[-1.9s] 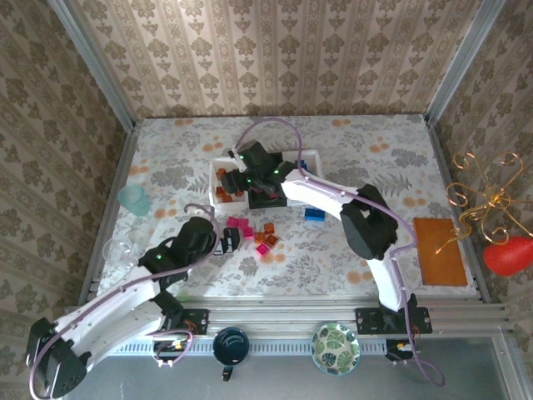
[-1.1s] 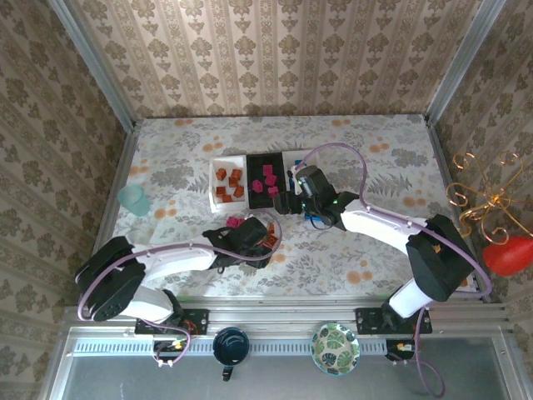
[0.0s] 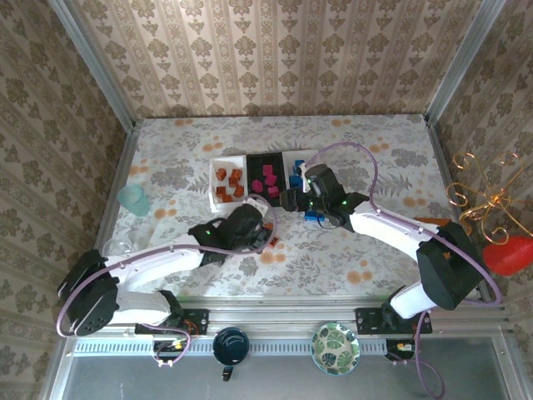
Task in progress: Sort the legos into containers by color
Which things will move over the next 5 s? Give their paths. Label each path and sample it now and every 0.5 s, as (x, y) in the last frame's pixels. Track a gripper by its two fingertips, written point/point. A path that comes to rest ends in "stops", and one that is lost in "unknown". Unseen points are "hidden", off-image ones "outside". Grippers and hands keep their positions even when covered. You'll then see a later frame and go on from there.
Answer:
orange lego brick: (269, 227) (269, 227) (269, 227) hidden hidden hidden hidden (229, 191) stops
robot's left gripper: (259, 228)/(268, 232) (261, 178)/(269, 179) (258, 167)/(280, 168) (240, 188)/(268, 193) (212, 212)/(241, 213) (207, 217)/(236, 218) (195, 227)/(225, 226) (194, 232)/(224, 231) (199, 232)/(228, 231) (224, 228)/(242, 228) (232, 233)/(244, 234)
robot's right gripper: (285, 196)/(303, 193) (290, 202)/(308, 199) (281, 219)/(298, 214) (263, 227)/(280, 222) (260, 228)/(275, 224) (264, 227)/(273, 224) (237, 191)/(244, 188) (218, 174)/(232, 170) (237, 190)/(252, 185) (264, 214)/(280, 208) (269, 212)/(285, 206)

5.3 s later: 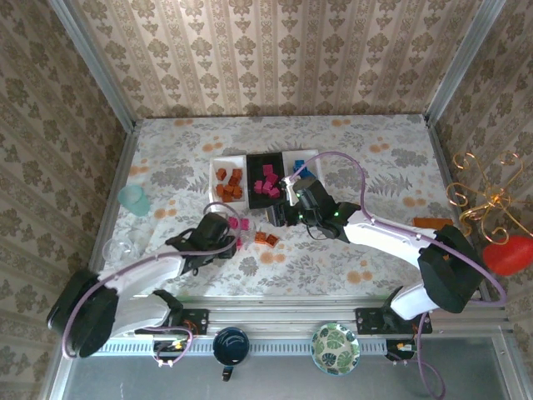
pink lego brick: (238, 244) hidden hidden hidden hidden hidden (277, 187) (277, 187) (277, 187) (277, 187) hidden
robot's left gripper: (221, 242)/(232, 243) (220, 244)/(242, 246) (226, 242)/(239, 244) (237, 224)/(246, 225) (261, 175)/(270, 176) (257, 170)/(278, 171) (230, 202)/(257, 204) (215, 219)/(242, 220) (212, 221)/(240, 221) (211, 221)/(238, 221) (201, 223)/(229, 221)
robot's right gripper: (270, 211)/(286, 206) (270, 211)/(286, 206) (272, 211)/(288, 206) (279, 215)/(295, 209) (284, 216)/(301, 212) (284, 219)/(301, 214) (266, 234)/(281, 226) (255, 243)/(268, 235) (260, 257)/(274, 246) (266, 268)/(276, 257) (250, 235)/(256, 229)

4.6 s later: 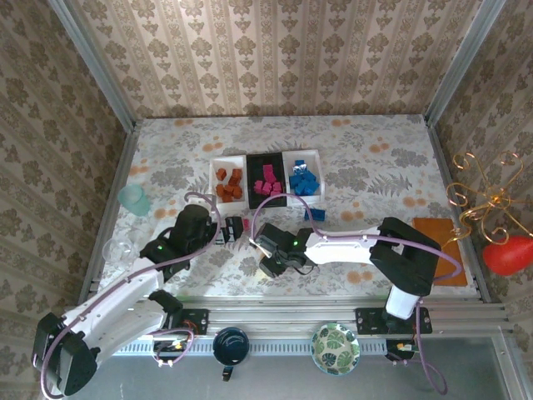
orange lego brick: hidden (260, 238) (260, 238) (260, 238) hidden hidden hidden hidden hidden (222, 194) hidden
robot's left gripper: (210, 221)/(238, 220) (198, 224)/(226, 221) (193, 232)/(222, 228) (193, 233)/(222, 229) (196, 231)/(224, 228) (197, 233)/(225, 229) (197, 233)/(225, 229) (195, 232)/(223, 228) (195, 234)/(223, 230) (198, 236)/(226, 232) (219, 222)/(232, 220)
robot's right gripper: (267, 266)/(275, 258) (237, 213)/(243, 207) (215, 181)/(227, 176) (225, 191)/(242, 182) (258, 239)/(275, 229) (252, 242)/(267, 233) (255, 239)/(264, 233) (232, 199)/(242, 193) (218, 176)/(229, 171) (229, 182)/(246, 175) (253, 202)/(270, 195)

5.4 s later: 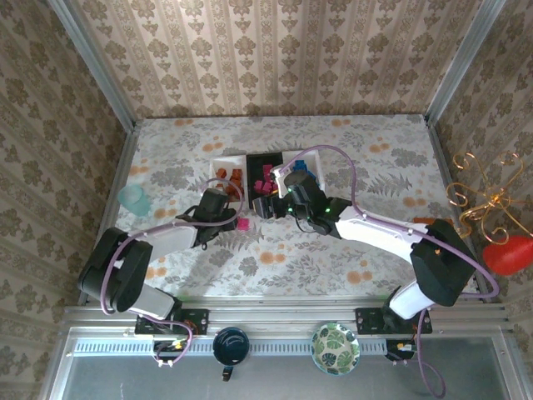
robot's left gripper: (221, 218)/(232, 216) (210, 236)/(219, 234) (209, 238)/(230, 235) (210, 237)/(224, 236) (230, 226)/(239, 226) (264, 175)/(273, 176) (263, 164)/(283, 165) (220, 188)/(249, 188) (193, 216)/(222, 212) (191, 221)/(220, 216) (197, 225)/(225, 221)
robot's right gripper: (257, 202)/(274, 194) (258, 203)/(275, 196) (258, 203)/(275, 196) (258, 203)/(275, 196) (266, 200)/(284, 193) (281, 201)/(300, 194) (281, 209)/(300, 204) (249, 230)/(266, 222) (235, 230)/(253, 222) (242, 227)/(252, 222) (265, 214)/(272, 211)

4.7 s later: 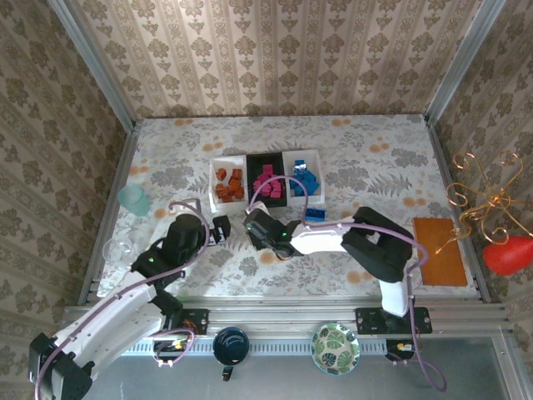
pink lego brick: hidden (286, 174) hidden (297, 176) (297, 176) (297, 176) hidden (297, 176) hidden hidden hidden
blue lego brick: (314, 214) (314, 214) (314, 214) hidden hidden hidden hidden hidden (293, 162) stops
robot's right gripper: (253, 233)/(261, 229) (282, 183)/(290, 182) (279, 178)/(297, 177) (297, 216)/(325, 214) (303, 213)/(325, 212) (298, 213)/(315, 210) (292, 179)/(309, 178) (287, 157)/(310, 157) (295, 180)/(310, 179) (291, 175)/(306, 172) (290, 174)/(303, 170)

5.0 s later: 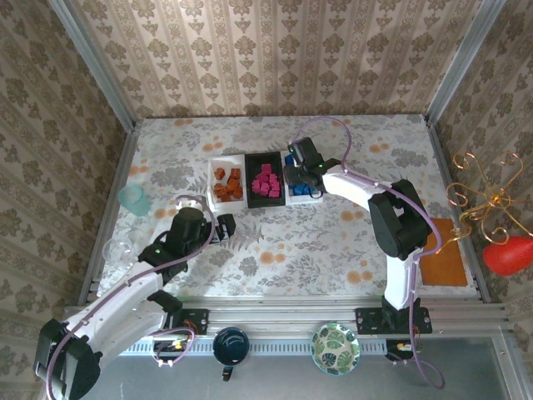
pink lego brick: hidden hidden hidden hidden hidden hidden hidden hidden hidden (262, 168) (257, 178)
robot's left gripper: (201, 222)/(229, 218) (202, 223)/(229, 219) (202, 224)/(229, 219) (203, 224)/(230, 220) (204, 225)/(231, 220) (203, 225)/(230, 220) (204, 224)/(231, 220) (204, 224)/(231, 220) (202, 221)/(229, 216) (193, 221)/(221, 214) (170, 208)/(201, 199)
robot's right gripper: (290, 174)/(303, 170) (291, 176)/(304, 173) (287, 173)/(297, 170) (293, 177)/(298, 175) (289, 166)/(300, 164) (288, 174)/(300, 173) (289, 167)/(298, 169) (289, 171)/(293, 171) (295, 170)/(296, 170) (260, 160)/(261, 160) (269, 168)/(295, 165)

